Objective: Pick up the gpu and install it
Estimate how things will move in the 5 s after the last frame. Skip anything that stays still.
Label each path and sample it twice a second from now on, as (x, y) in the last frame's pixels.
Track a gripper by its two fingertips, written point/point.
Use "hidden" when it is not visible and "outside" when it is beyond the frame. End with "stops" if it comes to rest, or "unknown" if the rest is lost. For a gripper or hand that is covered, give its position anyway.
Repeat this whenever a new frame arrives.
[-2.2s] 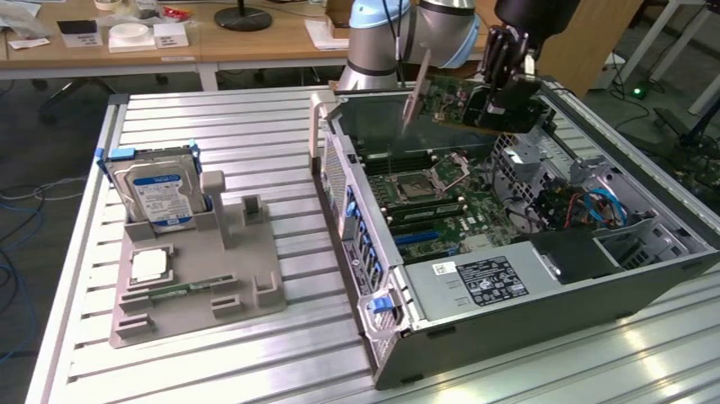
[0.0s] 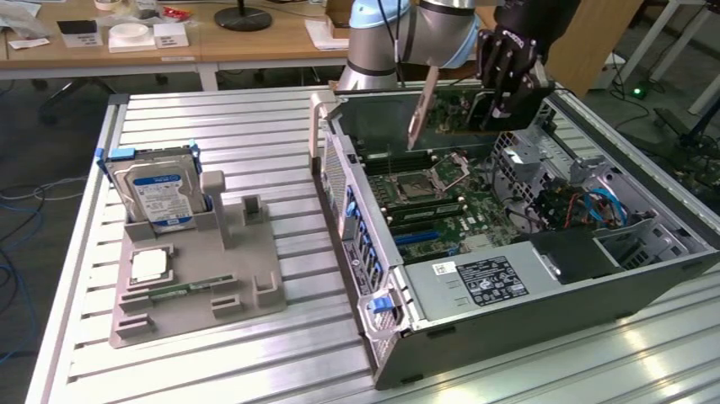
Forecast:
graphics card: (476, 110) (475, 114) (474, 117) (473, 121) (471, 126) (469, 131) (465, 136) (460, 141) (455, 146) (453, 151) (451, 155)
gripper: (481, 121)/(487, 130) (480, 122)/(486, 131) (479, 125)/(485, 134) (478, 130)/(484, 139) (476, 136)/(482, 145) (473, 140)/(479, 148) (471, 144)/(477, 153) (468, 149)/(474, 157) (461, 153)/(466, 162) (460, 157)/(466, 166) (456, 162)/(462, 171)

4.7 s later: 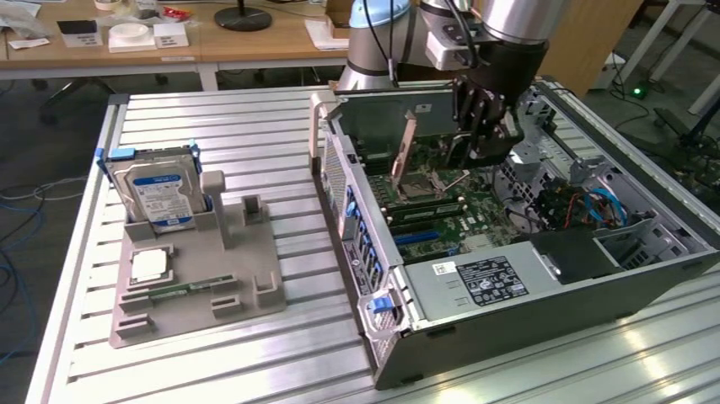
graphics card: (452, 153) (450, 157) (447, 161) (445, 165) (443, 169) (441, 171) (439, 173) (438, 176) (436, 180) (435, 184) (433, 187)
gripper: (460, 159)/(466, 168) (455, 163)/(461, 172) (454, 166)/(459, 175) (452, 170)/(457, 179) (450, 174)/(456, 183) (449, 177)/(454, 186) (447, 178)/(452, 188) (445, 182)/(450, 191) (444, 186)/(448, 195) stops

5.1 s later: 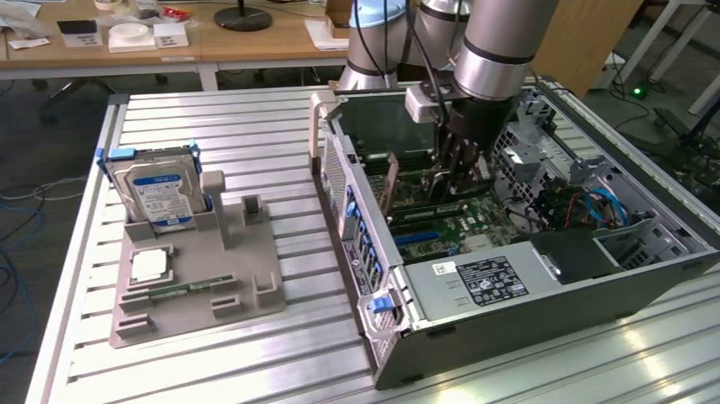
graphics card: (433, 187) (432, 190) (431, 192) (430, 194) (428, 197) (427, 199) (426, 201) (424, 204) (423, 206) stops
gripper: (443, 192)/(448, 201) (441, 194)/(446, 203) (440, 195)/(445, 205) (440, 198)/(445, 207) (437, 200)/(442, 210) (437, 202)/(441, 212) (434, 205)/(439, 214) (434, 207)/(438, 217) (431, 210)/(436, 219) stops

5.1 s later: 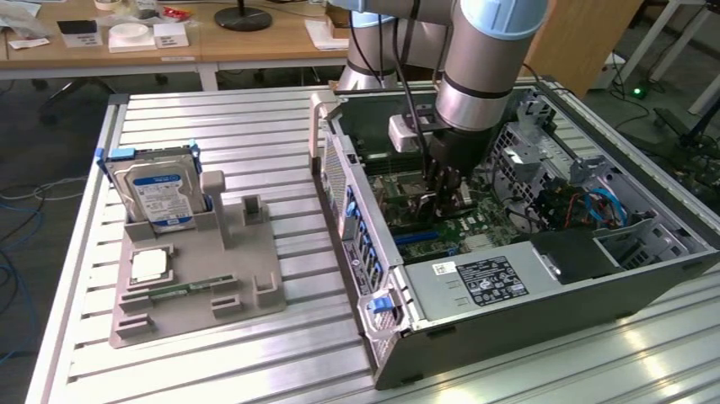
graphics card: (420, 211) (419, 212) (418, 214) (416, 216) (414, 218) (413, 220) (413, 221) stops
gripper: (430, 213)/(435, 223) (431, 216)/(435, 225) (431, 217)/(435, 227) (428, 219)/(432, 229) (428, 221)/(432, 231) (427, 222)/(431, 232) stops

